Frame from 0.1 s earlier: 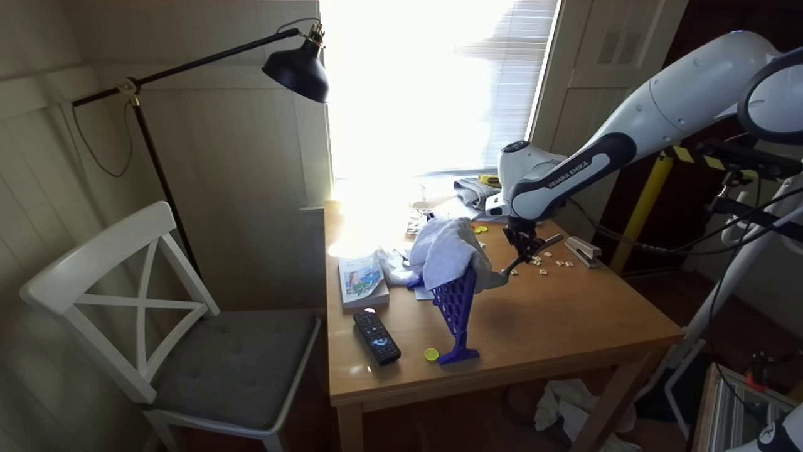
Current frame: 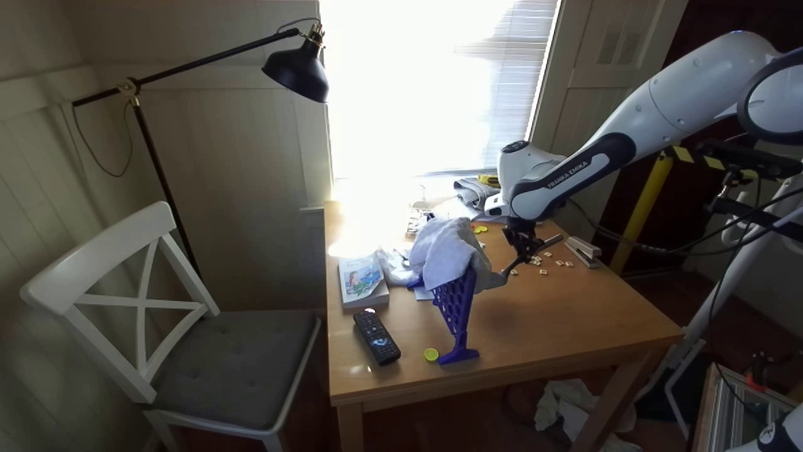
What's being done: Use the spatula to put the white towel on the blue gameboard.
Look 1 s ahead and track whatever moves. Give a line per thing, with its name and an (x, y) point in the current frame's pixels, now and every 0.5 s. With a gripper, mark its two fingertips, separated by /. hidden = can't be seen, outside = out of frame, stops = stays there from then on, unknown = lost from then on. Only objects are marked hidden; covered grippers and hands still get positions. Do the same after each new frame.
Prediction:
grey spatula: (516, 264) (505, 276) (502, 290)
gripper: (522, 258)/(527, 261) (510, 270)/(516, 274) (507, 277)/(516, 282)

